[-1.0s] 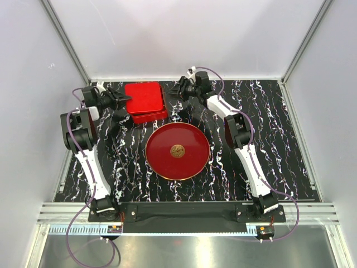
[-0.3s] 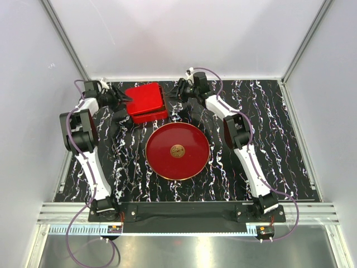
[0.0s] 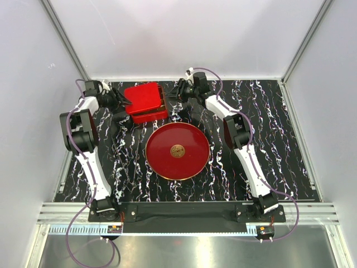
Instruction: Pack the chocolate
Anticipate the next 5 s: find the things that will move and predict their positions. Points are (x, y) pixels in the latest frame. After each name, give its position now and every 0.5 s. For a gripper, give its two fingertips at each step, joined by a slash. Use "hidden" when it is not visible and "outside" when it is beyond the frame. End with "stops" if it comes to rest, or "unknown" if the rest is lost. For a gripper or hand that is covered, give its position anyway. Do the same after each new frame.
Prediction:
red square tin lid: (143, 98) (147, 98) (147, 99) (148, 99) stops
robot's right gripper: (166, 97)/(169, 99) (165, 98)/(169, 100) (166, 101)/(169, 103) (165, 103)/(170, 106) (165, 103)/(170, 106) (165, 103)/(170, 106) (165, 103)/(170, 105) (165, 102)/(170, 105) (166, 104)/(171, 106) (168, 106)/(171, 108) (169, 107)/(171, 108)

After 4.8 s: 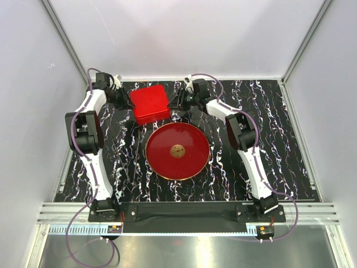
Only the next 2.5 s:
red square tin lid: (150, 102) (150, 102) (148, 101) (146, 101) (142, 100) (142, 100)
red square tin box: (150, 106) (150, 106) (148, 105) (146, 105) (143, 104) (142, 104)
robot's left gripper: (133, 108)/(135, 107) (132, 108)/(135, 106) (138, 101)/(138, 101) (130, 106)/(130, 105) (124, 96)/(126, 95) (121, 88)/(126, 85)
robot's right gripper: (168, 107)/(172, 109) (169, 107)/(171, 108) (166, 109)/(168, 109) (165, 109)/(167, 110) (157, 109)/(161, 111) (160, 103)/(171, 107)

